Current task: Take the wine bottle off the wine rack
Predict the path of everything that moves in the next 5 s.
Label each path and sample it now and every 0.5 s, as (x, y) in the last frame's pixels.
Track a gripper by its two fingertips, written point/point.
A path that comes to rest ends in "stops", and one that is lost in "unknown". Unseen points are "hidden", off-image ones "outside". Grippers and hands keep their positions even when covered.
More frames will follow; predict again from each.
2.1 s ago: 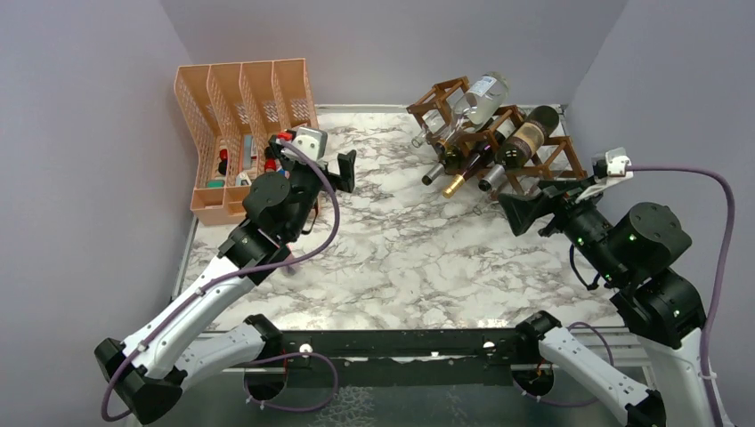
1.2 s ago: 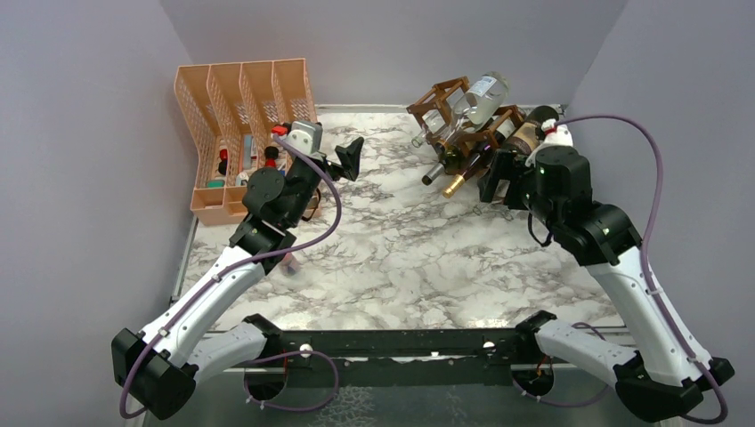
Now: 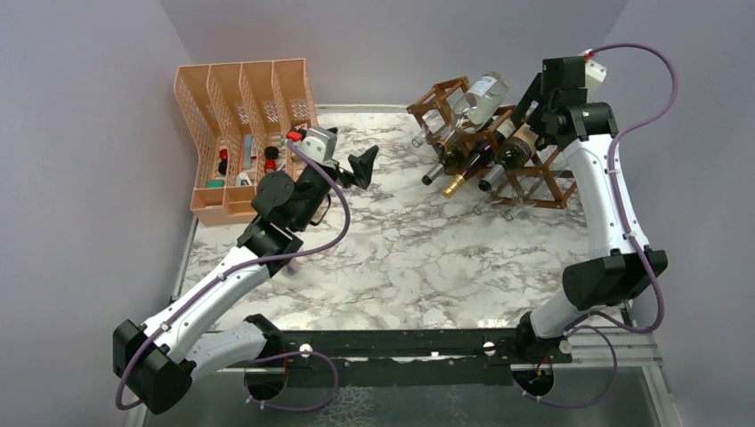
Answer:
green wine bottle with brown label: (523, 144) (523, 144) (523, 144) (522, 143) (519, 140) (497, 145) (465, 165) (430, 189) (422, 203) (418, 211) (402, 226)
robot's left gripper: (338, 128)/(377, 145) (341, 129)/(379, 148) (344, 130)/(382, 150) (344, 130)/(382, 150) (348, 131)/(385, 151) (371, 141)/(403, 162) (393, 174)/(416, 204) (432, 223)/(438, 259) (442, 226)/(445, 247) (447, 232)/(448, 242) (423, 244)/(425, 255)
robot's right gripper: (524, 117)/(559, 136) (521, 124)/(551, 146) (510, 131)/(536, 155) (510, 133)/(530, 155) (514, 114)/(530, 138) (486, 129)/(498, 152) (447, 146)/(459, 167) (407, 179)/(421, 199) (401, 192)/(415, 213) (400, 199)/(415, 220) (402, 206)/(423, 227)

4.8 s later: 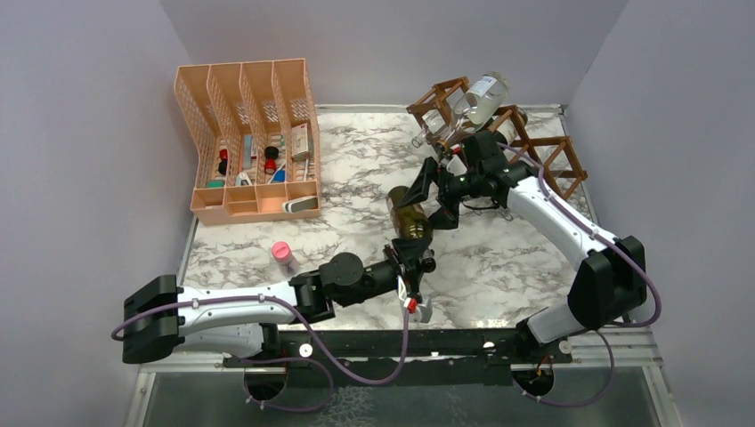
green wine bottle with brown label: (409, 221) (388, 237) (356, 177) (348, 163) (346, 162) stops
robot's left gripper: (433, 239)/(434, 250) (409, 235)/(413, 246) (356, 141)/(367, 145) (341, 125)/(352, 127) (331, 124)/(360, 128) (318, 119)/(355, 125) (344, 134)/(376, 153) (377, 163)/(400, 191) stops
robot's right gripper: (399, 206)/(420, 227) (410, 183)/(435, 195) (460, 182)/(493, 180) (468, 190)/(502, 188) (466, 192)/(501, 191) (469, 192)/(504, 190) (468, 180)/(505, 181) (474, 161)/(512, 171) (503, 194)/(535, 213) (505, 196)/(531, 218) (505, 191)/(525, 212)

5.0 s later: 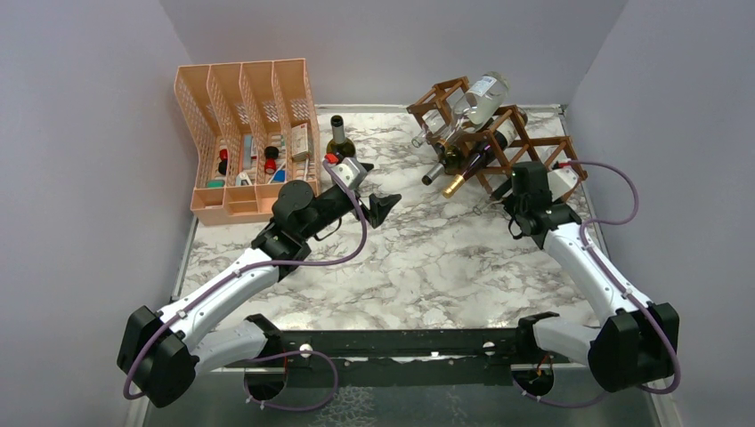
clear unlabelled glass bottle: (511, 188) (511, 188) (513, 195) (516, 202) (515, 213) (506, 226) (490, 244) (472, 254) (470, 254) (467, 254) (444, 242)
robot's left gripper: (375, 165)/(401, 194) (376, 166)/(401, 195) (376, 166)/(401, 195) (377, 168)/(402, 197) (378, 169)/(403, 198) (380, 171)/(405, 200) (414, 201)/(426, 238) (466, 236)/(464, 274) (493, 248)/(488, 280) (490, 250)/(488, 274) (454, 237)/(460, 259)
robot's right gripper: (505, 192)/(525, 212) (505, 195)/(521, 212) (508, 202)/(516, 210) (496, 221)/(504, 229) (492, 243)/(500, 250) (502, 259)/(511, 266) (496, 268)/(506, 272) (490, 269)/(499, 270) (487, 271)/(497, 271) (487, 269)/(499, 270) (497, 234)/(529, 230)

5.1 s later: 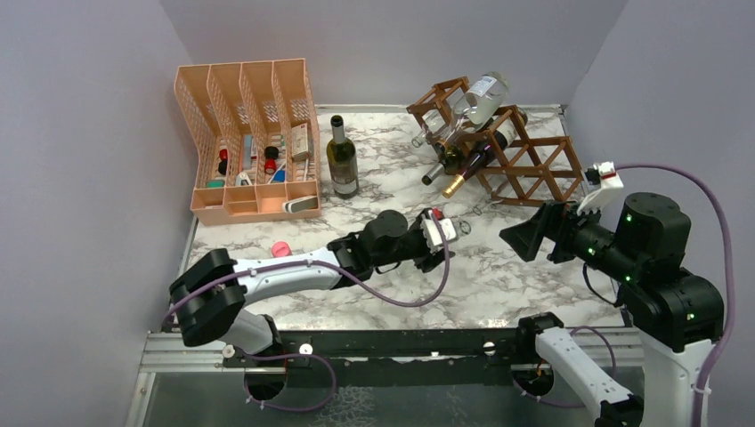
clear unlabelled glass bottle: (439, 239) (370, 196) (340, 185) (334, 189) stops
robot's left gripper: (445, 229)/(454, 250) (367, 178)/(387, 190) (329, 163)/(350, 166) (322, 165)/(342, 167) (318, 167)/(344, 169) (315, 166)/(348, 169) (312, 174)/(346, 182) (341, 181)/(368, 203) (373, 171)/(397, 202) (341, 160)/(374, 185) (338, 158)/(371, 183)
robot's right gripper: (503, 230)/(536, 226) (507, 227)/(542, 225) (505, 227)/(540, 226) (505, 228)/(540, 227) (503, 232)/(536, 231) (499, 232)/(532, 232) (494, 224)/(527, 225) (480, 212)/(511, 215) (460, 178)/(487, 189) (435, 153)/(460, 171) (435, 140)/(455, 160)

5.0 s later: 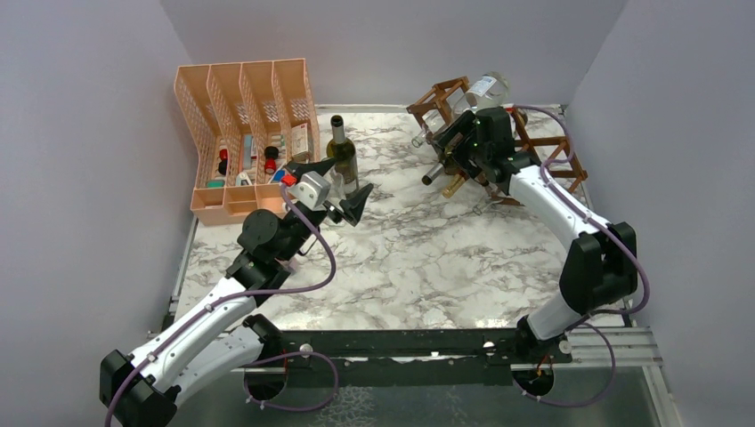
robot's right gripper: (435, 140)/(455, 160) (434, 137)/(449, 156) (436, 135)/(448, 153) (440, 132)/(446, 145) (441, 132)/(446, 143) (446, 135)/(451, 143) (443, 142)/(448, 148) (443, 142)/(448, 148) (446, 142)/(449, 148) (449, 147)/(452, 153) (452, 144)/(454, 151)

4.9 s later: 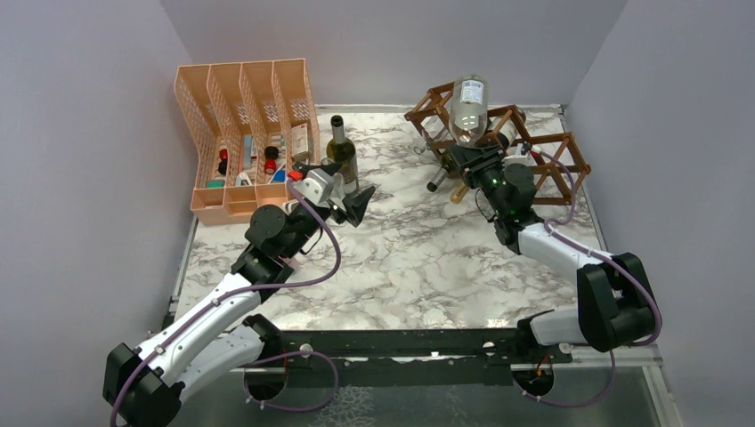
clear bottle with white label: (468, 114) (472, 109) (475, 104) (469, 121) (452, 168) (435, 215) (424, 247) (422, 258) (421, 264) (417, 265) (405, 269)
robot's left gripper: (344, 163)/(374, 186) (345, 164)/(375, 187) (346, 164)/(376, 188) (348, 165)/(378, 189) (353, 168)/(381, 194) (384, 213)/(397, 251) (431, 251)/(427, 291) (459, 252)/(449, 287) (465, 263)/(459, 287) (463, 256)/(462, 277) (439, 244)/(444, 263)
robot's right gripper: (452, 145)/(454, 151) (454, 142)/(455, 148) (459, 138)/(460, 145) (455, 153)/(455, 160) (439, 191)/(440, 200) (437, 240)/(440, 248) (445, 269)/(451, 274) (453, 279)/(459, 281) (455, 279)/(461, 279) (451, 272)/(460, 272) (450, 238)/(468, 233)

